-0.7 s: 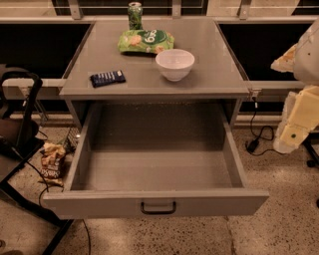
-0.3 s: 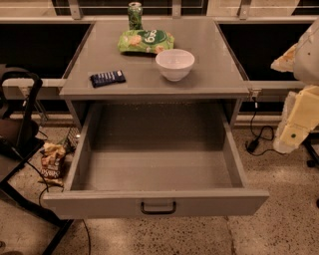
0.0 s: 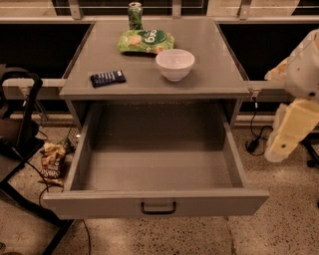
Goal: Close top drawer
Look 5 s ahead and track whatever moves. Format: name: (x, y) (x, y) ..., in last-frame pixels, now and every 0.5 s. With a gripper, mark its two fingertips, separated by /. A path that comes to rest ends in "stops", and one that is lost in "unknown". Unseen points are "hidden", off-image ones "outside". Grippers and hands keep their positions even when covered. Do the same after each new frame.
grey drawer with black handle: (158, 157) (158, 157) (158, 157) (158, 157) (158, 157) (158, 156) (158, 151) (158, 148) (158, 141) (158, 135) (157, 130)
robot gripper with yellow fingers: (266, 78)/(271, 158) (244, 133)/(242, 179) (221, 185)/(218, 205) (200, 222)/(200, 226) (186, 231)/(186, 234) (182, 218)/(182, 222) (179, 205)/(179, 209) (179, 201)/(179, 205) (178, 195)/(178, 199) (177, 184)/(177, 187) (177, 170)/(176, 173)

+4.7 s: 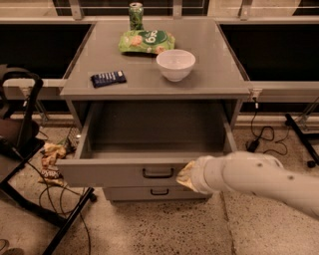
grey drawer with black handle: (158, 134) (157, 128) (157, 121) (157, 115) (157, 114) (157, 114) (157, 111) (157, 108) stops
robot gripper with yellow fingers: (177, 178)/(176, 181) (176, 167)/(176, 170) (176, 155)/(175, 158) (175, 146)/(175, 149) (176, 145)/(176, 148) (176, 145)/(176, 148) (179, 137)/(175, 156) (185, 125)/(175, 168) (183, 126)/(173, 167) (180, 134)/(176, 154) (187, 128)/(186, 132)

